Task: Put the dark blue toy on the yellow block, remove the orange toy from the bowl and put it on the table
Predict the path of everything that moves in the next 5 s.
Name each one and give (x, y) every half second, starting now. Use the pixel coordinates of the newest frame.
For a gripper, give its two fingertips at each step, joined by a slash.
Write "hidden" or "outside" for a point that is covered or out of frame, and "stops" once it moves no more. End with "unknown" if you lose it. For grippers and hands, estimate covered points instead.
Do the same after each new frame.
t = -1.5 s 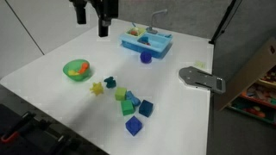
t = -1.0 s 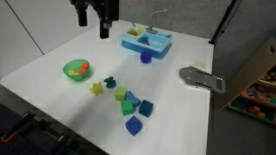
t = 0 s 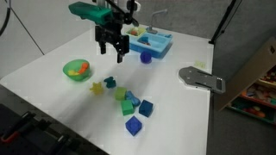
dark teal toy animal: (110, 82) (110, 82) (110, 82) (110, 82) (110, 82) (110, 82) (110, 82) (110, 82) (111, 81) (112, 77) (113, 74)
gripper: (119, 63)/(104, 55) (118, 66)/(105, 59) (116, 64)/(103, 57) (116, 64)/(103, 58) (112, 70)/(99, 65) (113, 77)/(100, 72) (114, 79)/(101, 75) (116, 79)/(104, 75) (115, 83)/(105, 79) (113, 82)/(108, 80) (114, 75)/(111, 73)

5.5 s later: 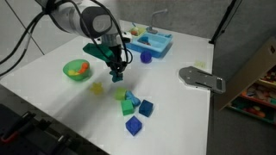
dark teal toy animal: (116, 76) (121, 83) (121, 87) (119, 89) stops
gripper: (119, 76)/(115, 75) (124, 85)/(120, 82) (123, 87)/(119, 85) (121, 91)/(118, 88) (121, 91)/(117, 88) (124, 89)/(113, 84) (121, 83)/(108, 77) (111, 69)/(98, 63) (95, 55)/(81, 50) (80, 35)/(66, 30) (73, 21)/(59, 16)

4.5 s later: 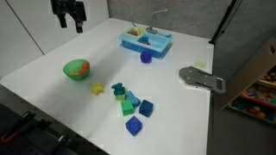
gripper: (79, 33)/(65, 29) (73, 21)/(59, 17) (73, 21)/(59, 17) (76, 22)/(62, 18) (83, 33)/(69, 29) (86, 47)/(73, 43) (86, 48)/(73, 44) (83, 54)/(69, 52) (85, 61)/(71, 61) (87, 65)/(72, 65) (87, 65)/(73, 66)

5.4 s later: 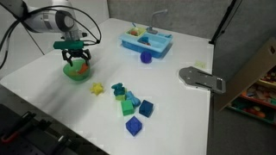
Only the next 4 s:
orange toy: (83, 69) (83, 69) (83, 69) (82, 69) (85, 66) (84, 60) (88, 49) (100, 47) (115, 66)
green bowl: (77, 70) (77, 70) (77, 70) (77, 70) (81, 66) stops
small yellow toy: (73, 74) (73, 74) (73, 74) (74, 74) (78, 71) (79, 69) stops
gripper: (87, 65)/(73, 66) (88, 65)/(74, 66) (88, 67)/(74, 67) (87, 69)/(77, 69) (85, 66)/(83, 66) (84, 59)/(82, 59) (84, 49)/(83, 49) (100, 46)/(98, 46) (104, 47)/(96, 47)

